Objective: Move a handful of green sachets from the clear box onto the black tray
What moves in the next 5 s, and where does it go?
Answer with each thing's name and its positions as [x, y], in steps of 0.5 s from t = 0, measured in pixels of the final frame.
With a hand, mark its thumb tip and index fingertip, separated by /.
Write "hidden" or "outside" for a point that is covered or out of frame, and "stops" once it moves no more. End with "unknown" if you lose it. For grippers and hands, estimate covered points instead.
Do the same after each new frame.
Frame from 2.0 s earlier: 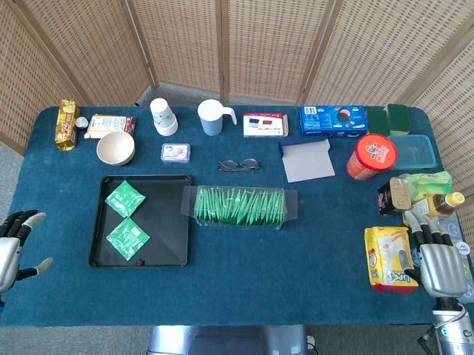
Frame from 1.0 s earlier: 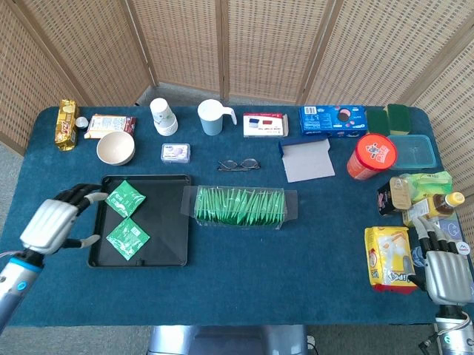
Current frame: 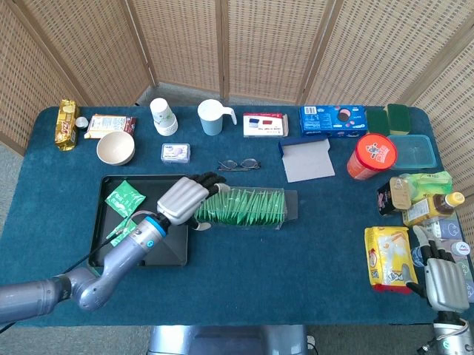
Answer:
clear lidded sachet box: [239, 206] [239, 206] [239, 206] [239, 206] [239, 206] [239, 204] [240, 201] [239, 198] stops
left robot hand: [210, 226]/[229, 189] [229, 224]/[247, 192] [236, 215]/[253, 186] [245, 201]/[251, 181] [245, 191]/[246, 181] [245, 183]/[240, 182] [243, 176]/[234, 177] [236, 168]/[228, 169] [231, 161]/[227, 149] [227, 171]/[235, 144] [225, 201]/[245, 183]
right robot hand: [405, 266]/[416, 226] [417, 271]/[431, 232] [422, 275]/[438, 237] [419, 275]/[436, 238] [417, 274]/[433, 238] [411, 275]/[428, 237] stops

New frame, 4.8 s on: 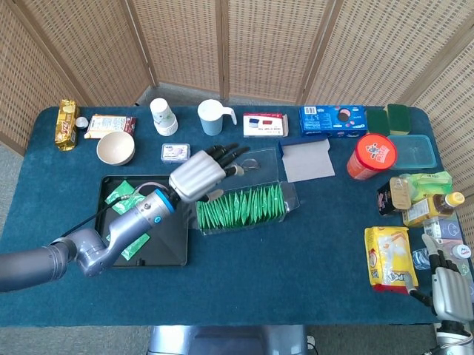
handful of green sachets: [243, 207] [243, 207] [243, 207] [243, 207] [243, 207] [244, 207] [244, 206] [244, 205] [244, 204] [246, 203] [231, 193]
left robot hand: [222, 192]/[242, 172] [228, 215]/[250, 199] [234, 214]/[254, 201] [239, 212]/[257, 202] [241, 211]/[258, 202] [244, 209]/[260, 201] [245, 208]/[258, 201] [245, 206]/[257, 200] [244, 203]/[256, 196] [245, 199]/[258, 188] [220, 191]/[232, 173]
right robot hand: [407, 273]/[424, 234] [410, 275]/[430, 237] [412, 276]/[432, 238] [414, 277]/[435, 240] [417, 278]/[437, 240] [418, 277]/[440, 240] [419, 277]/[443, 241] [421, 276]/[445, 241] [421, 276]/[446, 240] [420, 274]/[443, 237] [413, 269]/[434, 231]

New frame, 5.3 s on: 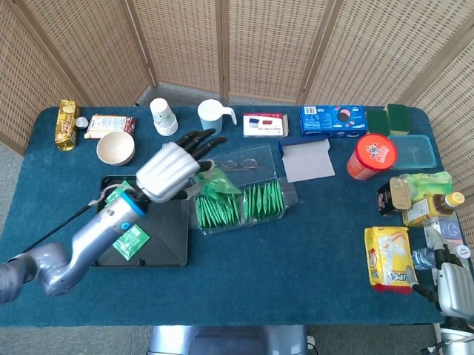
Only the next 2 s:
handful of green sachets: [217, 185] [146, 198] [121, 216] [135, 229] [135, 229]
left robot hand: [201, 186]/[212, 165] [131, 201]/[138, 179] [100, 216]/[105, 189] [79, 235]/[84, 195] [49, 263]/[46, 222]
right robot hand: [409, 267]/[429, 227] [392, 260]/[408, 221] [386, 257]/[399, 217] [386, 252]/[395, 212] [374, 247]/[376, 206]

